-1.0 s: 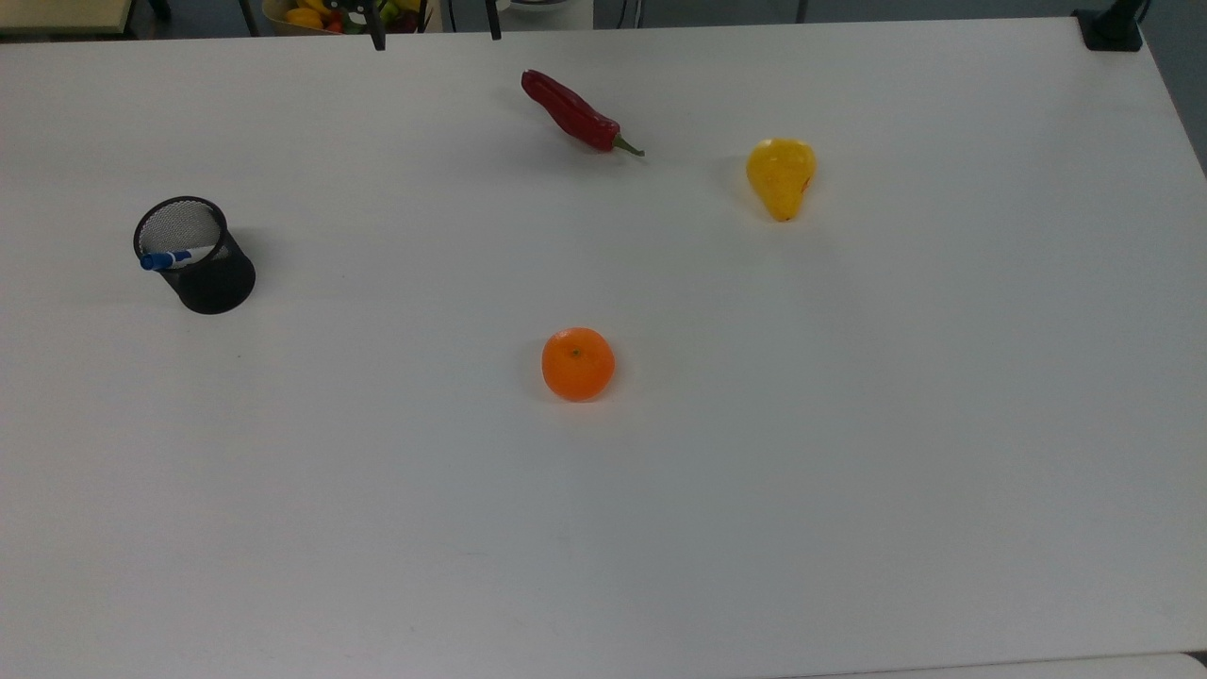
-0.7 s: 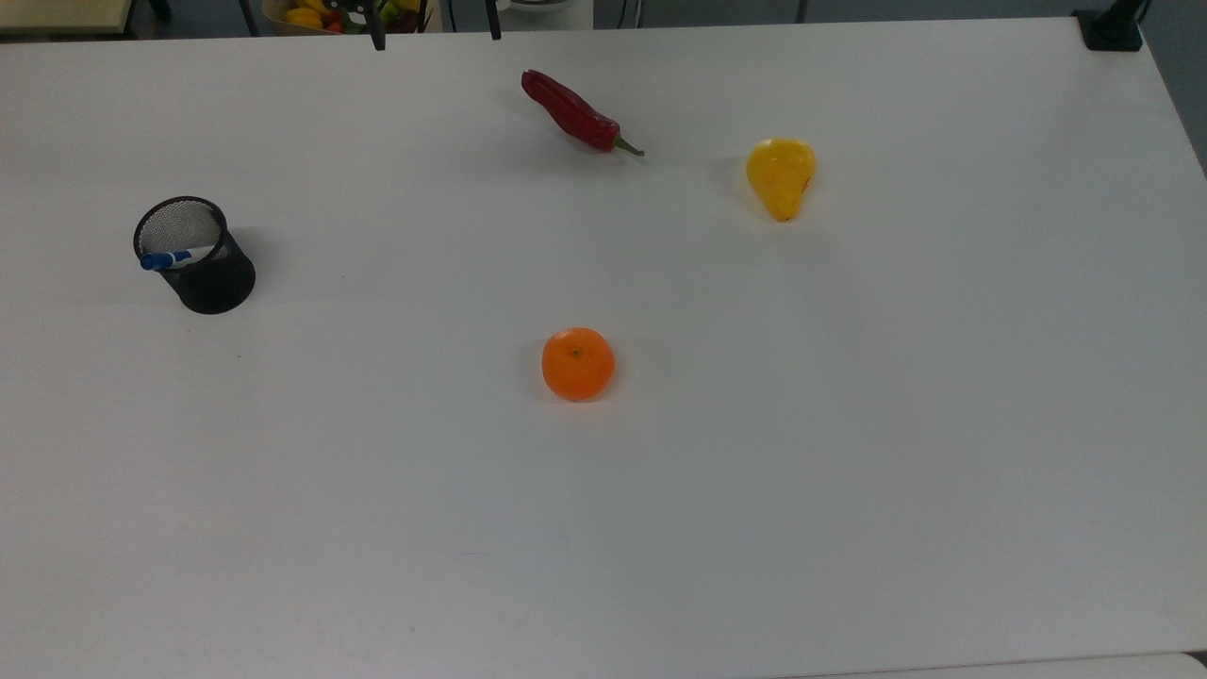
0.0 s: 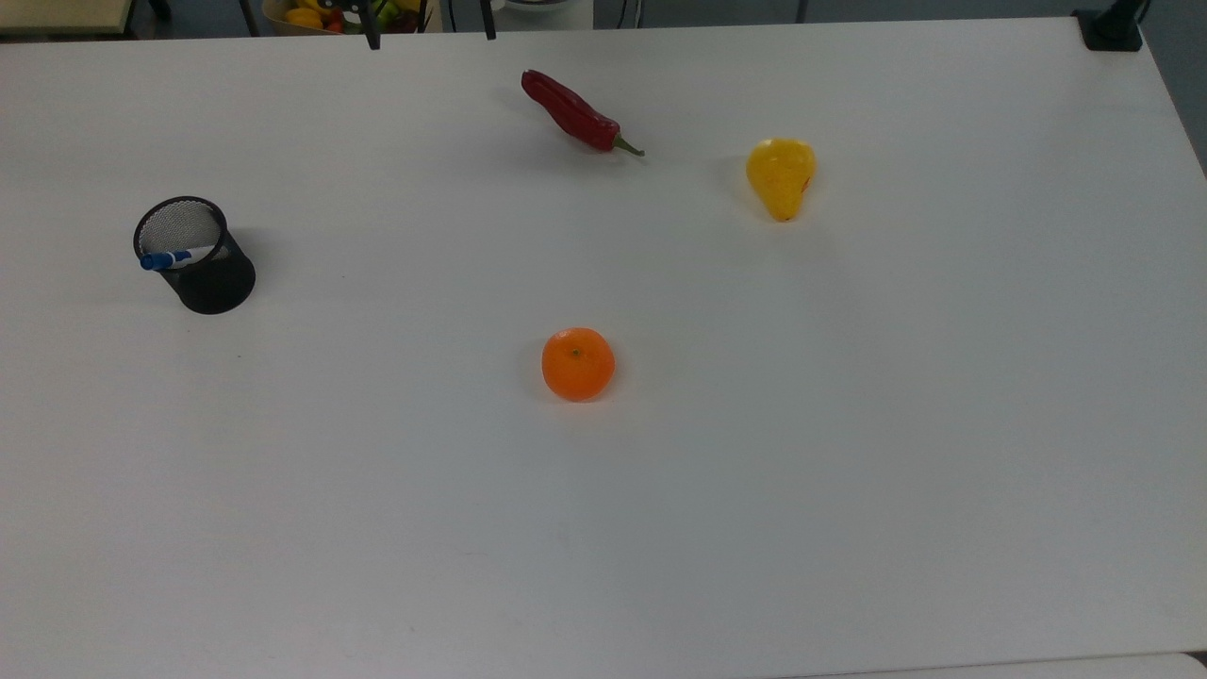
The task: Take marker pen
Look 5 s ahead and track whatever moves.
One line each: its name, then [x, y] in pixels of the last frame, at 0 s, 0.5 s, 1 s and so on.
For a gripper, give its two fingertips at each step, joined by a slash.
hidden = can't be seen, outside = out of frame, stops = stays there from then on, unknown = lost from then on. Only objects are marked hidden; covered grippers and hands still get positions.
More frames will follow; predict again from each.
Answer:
blue and white marker pen: [189, 255] [189, 255] [189, 255] [189, 255] [189, 255] [189, 255] [189, 255] [177, 256] [151, 242] [118, 185] [211, 133]
gripper: [377, 47]/[482, 38] [320, 37]/[427, 35] [158, 56]/[267, 74] [73, 143]/[170, 175] [89, 204]/[176, 235] [116, 248]/[176, 269] [130, 261]/[168, 274] [140, 266]/[157, 272] [123, 256]/[140, 262] [42, 177]/[62, 184] [164, 122]/[186, 126]

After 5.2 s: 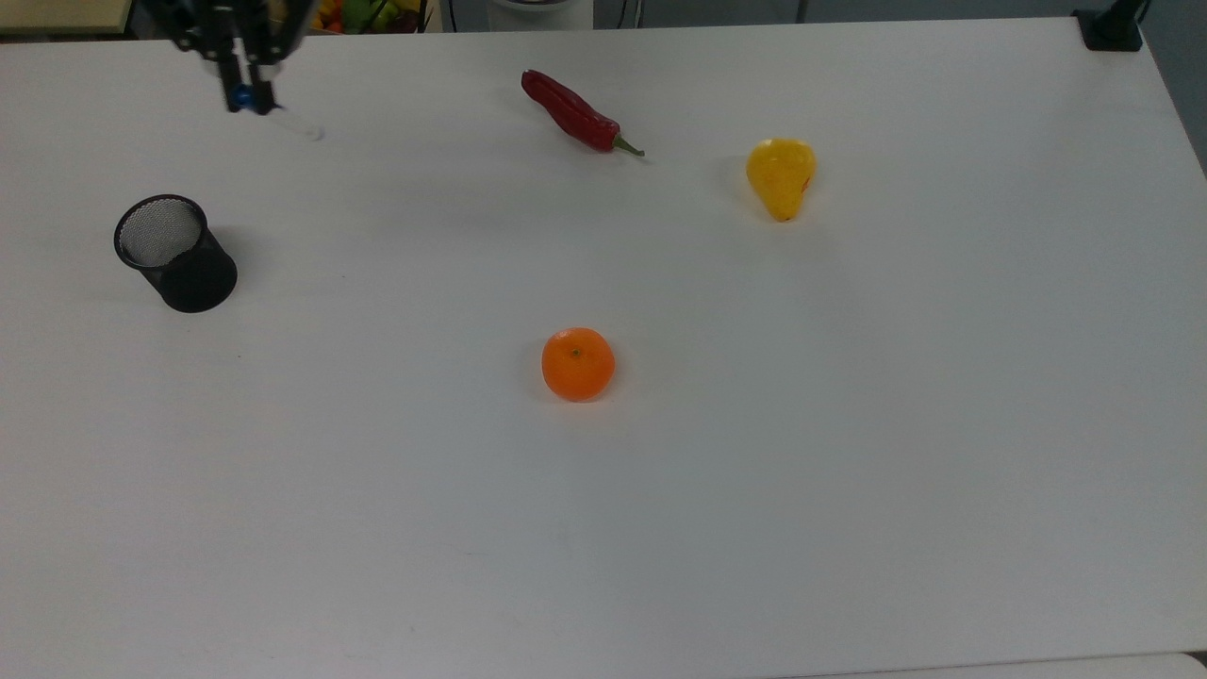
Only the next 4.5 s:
blue and white marker pen: [281, 115] [491, 104] [665, 178] [735, 225] [758, 257] [758, 275] stops
gripper: [251, 111]/[272, 113] [496, 149]/[516, 150] [667, 223]/[685, 223] [731, 274]/[748, 274] [762, 308]/[778, 307] [763, 329]/[780, 327] [743, 329]/[801, 323] [715, 302]/[801, 295] [559, 118]/[659, 129] outside/[511, 8]

